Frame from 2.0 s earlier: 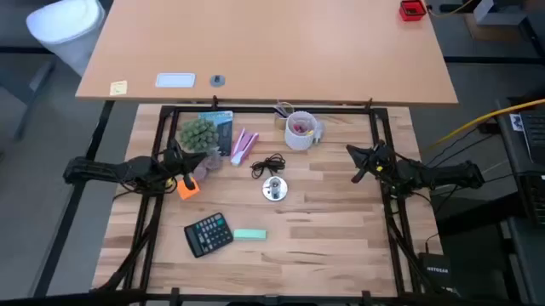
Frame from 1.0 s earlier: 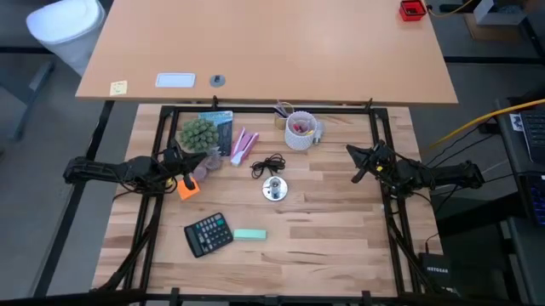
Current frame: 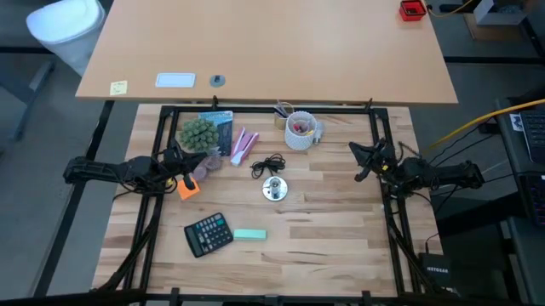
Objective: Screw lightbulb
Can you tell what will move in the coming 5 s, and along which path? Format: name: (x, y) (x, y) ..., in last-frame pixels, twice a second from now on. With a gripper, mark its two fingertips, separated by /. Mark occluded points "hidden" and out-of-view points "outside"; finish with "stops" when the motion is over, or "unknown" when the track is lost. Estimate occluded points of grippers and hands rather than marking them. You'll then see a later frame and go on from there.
robot's right gripper: (349, 144)/(349, 144) (353, 141)/(355, 137) (354, 137)/(358, 130) (347, 121)/(355, 116) (343, 103)/(352, 102) (331, 112)/(338, 112) (319, 127)/(325, 128) (318, 133)/(324, 133) (318, 133)/(325, 133) (307, 139)/(313, 139) (306, 140)/(312, 140)

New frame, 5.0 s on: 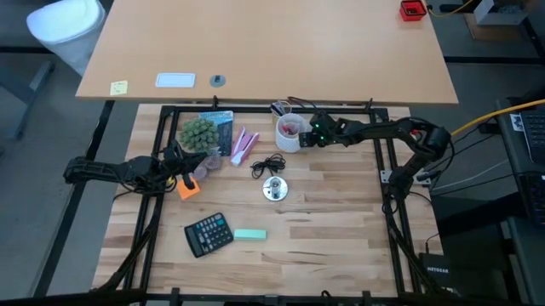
white textured pen cup: (290, 133) (281, 133) stops
robot's right gripper: (306, 140)/(312, 140) (297, 135)/(303, 134) (295, 133)/(301, 132) (295, 133)/(301, 131) (295, 133)/(301, 131) (296, 134)/(302, 132) (307, 137)/(313, 135) (311, 139)/(321, 136) (312, 139)/(326, 130) (313, 141)/(326, 131) (309, 142)/(322, 132)

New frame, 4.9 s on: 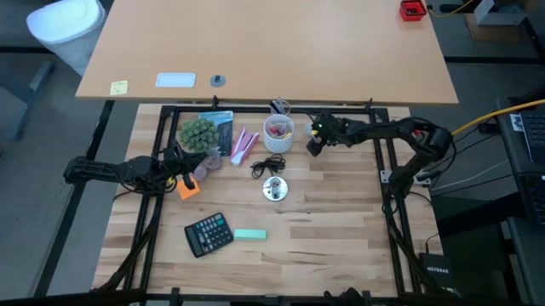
white lightbulb: (315, 131) (316, 131) (316, 131) (316, 130) (316, 130) (312, 125) (307, 124) (303, 126) (299, 128) (298, 143) (286, 160)
robot's right gripper: (311, 143)/(323, 133) (309, 141)/(321, 131) (310, 137)/(322, 128) (311, 137)/(317, 132) (310, 137)/(317, 132) (309, 131)/(316, 126) (307, 129)/(312, 124) (300, 127)/(303, 122) (294, 132)/(295, 124) (298, 152)/(299, 143) (280, 167)/(281, 159)

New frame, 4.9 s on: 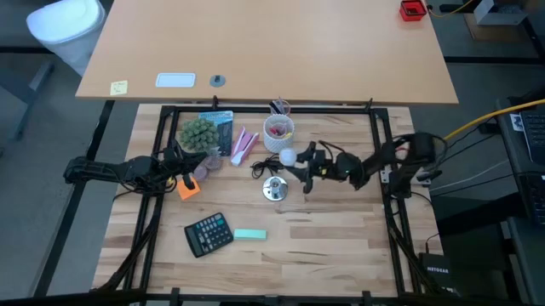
white lightbulb: (288, 159) (278, 166) (279, 166) (278, 167) (282, 172) (278, 175) (272, 177) stops
robot's right gripper: (284, 165)/(285, 157) (275, 172)/(275, 164) (277, 173)/(277, 165) (274, 174)/(274, 165) (283, 180)/(283, 174) (276, 182)/(276, 174) (267, 184)/(268, 176) stops

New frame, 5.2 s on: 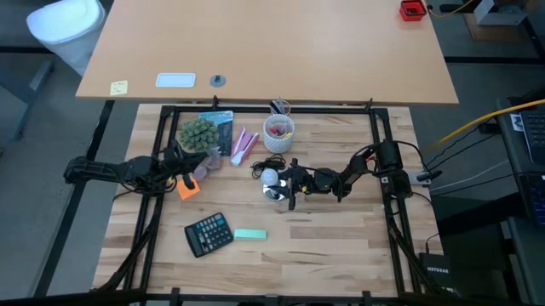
robot's left gripper: (206, 154)/(207, 154) (207, 155)/(207, 156) (217, 164)/(217, 165) (243, 175)/(243, 175) (253, 167)/(253, 168) (255, 175)/(255, 175) (266, 176)/(266, 177) (266, 178)/(266, 178) (265, 177)/(265, 177) (262, 165)/(262, 165) (269, 168)/(269, 168)

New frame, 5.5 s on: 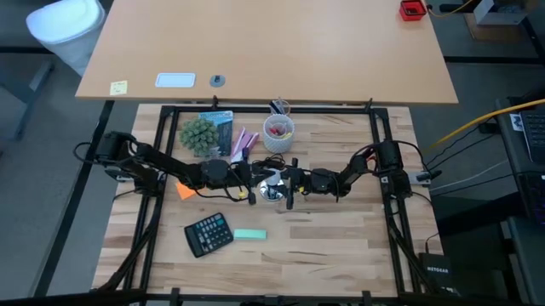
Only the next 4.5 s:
robot's right gripper: (268, 185)/(269, 177) (268, 185)/(269, 177) (268, 185)/(269, 177) (267, 187)/(270, 176) (267, 188)/(270, 175) (267, 188)/(270, 175) (276, 187)/(278, 174) (282, 184)/(284, 172) (281, 174)/(282, 169) (280, 173)/(281, 169)

